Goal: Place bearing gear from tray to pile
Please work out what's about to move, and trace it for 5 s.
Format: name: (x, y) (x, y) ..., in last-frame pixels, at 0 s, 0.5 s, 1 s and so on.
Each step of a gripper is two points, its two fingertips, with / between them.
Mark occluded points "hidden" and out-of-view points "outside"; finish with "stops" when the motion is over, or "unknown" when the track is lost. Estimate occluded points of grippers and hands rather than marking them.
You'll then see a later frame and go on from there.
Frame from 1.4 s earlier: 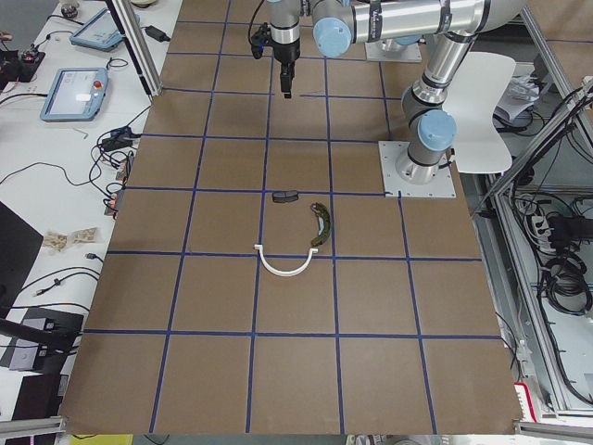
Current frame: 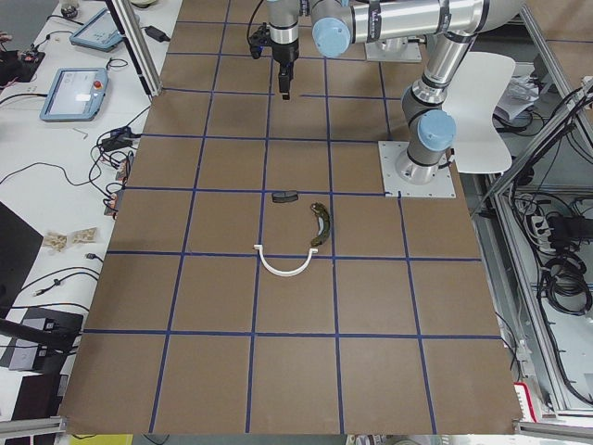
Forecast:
robot's right gripper: outside outside outside outside outside outside outside outside (269, 11)/(269, 9) (272, 56)/(273, 54) (288, 89)/(289, 87)

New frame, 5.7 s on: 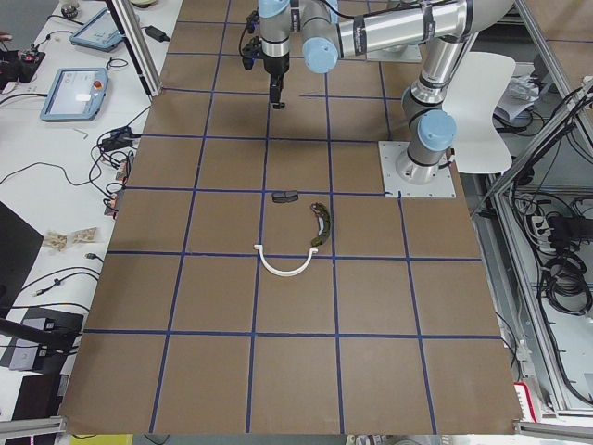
small black bearing gear: (282, 105) (282, 105) (282, 105) (282, 105) (282, 105) (278, 106) (274, 107) (270, 108) (267, 143) (264, 181) (269, 206)
small black bearing gear: hidden hidden hidden hidden hidden hidden hidden hidden hidden (271, 68) (276, 87)
robot's left gripper: (276, 109)/(279, 91) (273, 103)/(276, 86) (273, 104)/(278, 88) (276, 108)/(282, 93) (279, 108)/(284, 95) (281, 109)/(285, 100) (282, 107)/(283, 104) (270, 110)/(271, 106) (255, 138)/(256, 134) (263, 188)/(264, 182) (277, 210)/(278, 204)
robot's right gripper: (266, 51)/(268, 39) outside outside outside outside outside outside outside outside (259, 47)/(260, 44) (280, 92)/(281, 89)

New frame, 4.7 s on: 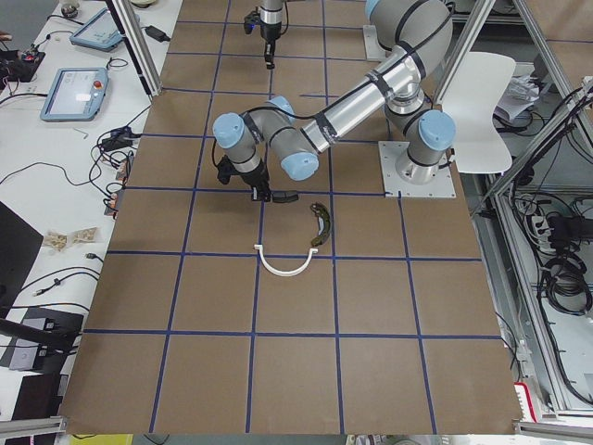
small black bearing gear: (263, 199) (275, 213) (279, 215) (281, 215) stops
small black bearing gear: (271, 68) (282, 104) hidden hidden hidden hidden (283, 108) (283, 108) (283, 108) (281, 108) (276, 108)
robot's left gripper: (269, 201)/(270, 195) (283, 214)/(283, 209) (285, 216)/(286, 210) (276, 218)/(278, 199) (255, 172)/(258, 151) (257, 121)/(262, 103) (268, 108)/(274, 93) (278, 112)/(284, 96) (282, 113)/(286, 99) (284, 111)/(285, 106) (279, 109)/(280, 105)
robot's right gripper: (271, 70)/(272, 67) (282, 103)/(284, 98) (264, 70)/(265, 59) (259, 16)/(259, 4) outside outside outside stops

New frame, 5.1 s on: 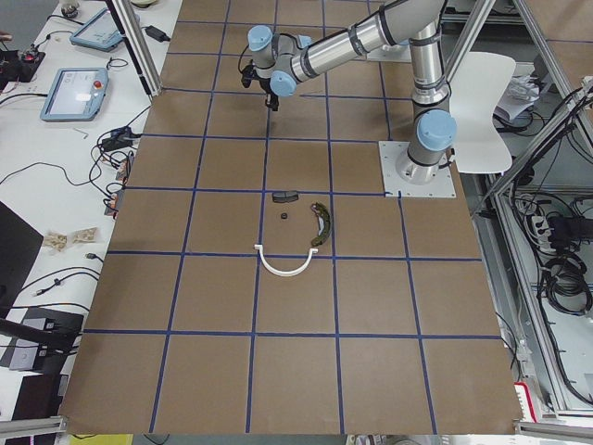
small black bearing gear: (274, 108) (272, 148) (269, 187) (269, 217) (273, 225) (279, 228) (285, 224) stops
robot's left gripper: (273, 113)/(274, 108) (259, 153)/(260, 147) (270, 198)/(270, 192) (276, 212)/(276, 206) (282, 222)/(282, 216) (286, 224)/(287, 218) (287, 227)/(287, 217) (268, 211)/(268, 188) (247, 139)/(250, 117) (259, 93)/(266, 73) (271, 88)/(277, 69)

